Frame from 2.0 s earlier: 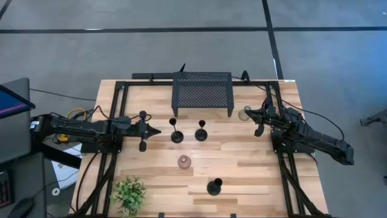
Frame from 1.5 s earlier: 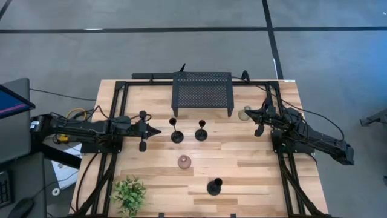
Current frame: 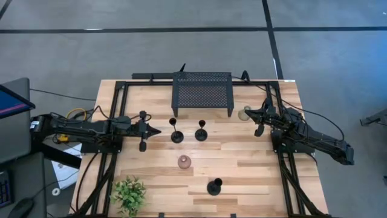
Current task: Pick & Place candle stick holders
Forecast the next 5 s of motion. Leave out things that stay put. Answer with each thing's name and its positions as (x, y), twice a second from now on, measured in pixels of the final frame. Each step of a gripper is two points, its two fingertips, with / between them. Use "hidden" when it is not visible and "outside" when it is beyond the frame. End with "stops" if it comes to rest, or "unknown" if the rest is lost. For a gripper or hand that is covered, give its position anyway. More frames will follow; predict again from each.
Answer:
tall black candlestick holder: (176, 131) (176, 131) (176, 131) (176, 131) (176, 131) (176, 131) (176, 131) (176, 131) (176, 131) (175, 129) (176, 122)
robot's left gripper: (161, 132)/(161, 132) (161, 131)/(161, 131) (161, 131)/(161, 131) (162, 130)/(162, 130) (163, 127)/(163, 130) (170, 125)/(171, 132) (177, 126)/(177, 132) (177, 127)/(177, 130) (177, 128)/(177, 128) (176, 126)/(176, 126) (177, 117)/(177, 118)

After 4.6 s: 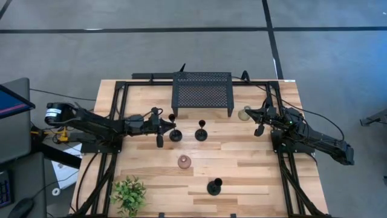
tall black candlestick holder: (174, 129) (176, 120) (184, 91) (184, 78) (183, 65) stops
robot's left gripper: (176, 124)/(176, 125) (178, 114)/(178, 115) (186, 85)/(186, 86) (183, 63)/(183, 63) (183, 60)/(184, 61) (183, 60)/(183, 61) (183, 62)/(184, 63) (181, 61)/(185, 64) (174, 61)/(179, 67) (173, 88)/(174, 89) (177, 120)/(177, 121)

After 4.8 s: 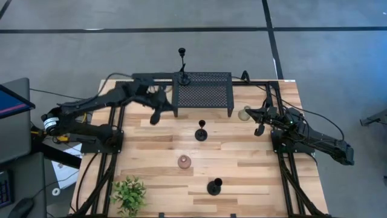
short black candlestick holder: (201, 131) (201, 131) (201, 131) (201, 131) (201, 131) (201, 131) (201, 131) (201, 132) (200, 131) (197, 118) (198, 110)
robot's left gripper: (175, 110)/(175, 111) (177, 127)/(177, 127) (182, 130)/(182, 130) (187, 130)/(187, 131) (195, 127)/(195, 132) (199, 128)/(199, 133) (203, 129)/(203, 133) (203, 132)/(203, 132) (200, 132)/(200, 132) (194, 115)/(194, 116) (200, 109)/(200, 109)

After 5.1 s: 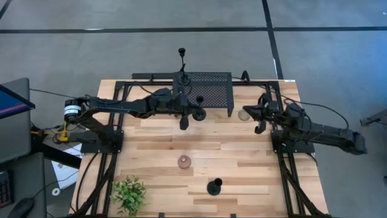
short black candlestick holder: (199, 109) (199, 109) (200, 108) (200, 108) (200, 108) (200, 106) (204, 99) (202, 88) (202, 79) (203, 75) (204, 75)
robot's left gripper: (201, 108)/(201, 109) (201, 107)/(201, 108) (201, 107)/(201, 108) (201, 107)/(201, 108) (201, 107)/(201, 108) (200, 103)/(200, 107) (190, 102)/(191, 106) (184, 108)/(184, 109) stops
robot's right gripper: (242, 107)/(242, 107) (225, 102)/(225, 98) (206, 105)/(207, 100) (198, 107)/(198, 102) (198, 104)/(198, 104) (199, 101)/(199, 101) (202, 94)/(202, 94) (200, 81)/(200, 81) (200, 72)/(200, 72) (202, 69)/(202, 69) (203, 69)/(203, 69)

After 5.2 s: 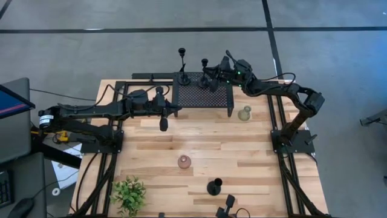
robot's left gripper: (181, 108)/(181, 108) (181, 107)/(181, 108) (181, 107)/(181, 108) (181, 107)/(181, 108) (181, 108)/(181, 108) (181, 108)/(181, 108) (181, 108)/(181, 108) (182, 111)/(182, 112) (185, 126)/(185, 126) (187, 136)/(187, 136) (186, 143)/(185, 143)
robot's right gripper: (203, 69)/(203, 69) (202, 70)/(202, 70) (197, 70)/(197, 70) (198, 71)/(198, 70) (197, 73)/(199, 70) (205, 75)/(208, 67) (224, 81)/(225, 79) (235, 97)/(235, 97) (241, 113)/(241, 113) (242, 138)/(242, 138) (232, 154)/(232, 154)

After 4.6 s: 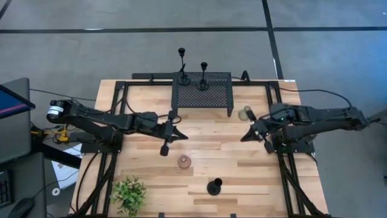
medium black candlestick holder: (215, 187) (215, 187) (215, 187) (215, 187) (215, 187) (215, 187) (215, 187) (215, 187) (217, 183) (219, 154) (219, 124)
robot's left gripper: (187, 138)/(187, 138) (185, 144)/(185, 145) (185, 147)/(185, 148) (185, 147)/(185, 148) (185, 147)/(185, 148) (185, 147)/(185, 148) (185, 147)/(185, 148) (185, 147)/(185, 148) (185, 147)/(185, 148) (185, 146)/(185, 146) (187, 131)/(187, 131)
robot's right gripper: (241, 142)/(241, 142) (230, 157)/(230, 157) (227, 178)/(227, 178) (223, 186)/(219, 179) (220, 187)/(215, 179) (219, 187)/(215, 180) (215, 191)/(211, 183) (215, 188)/(214, 186) (214, 182)/(214, 181) (219, 151)/(219, 151) (218, 118)/(218, 118)

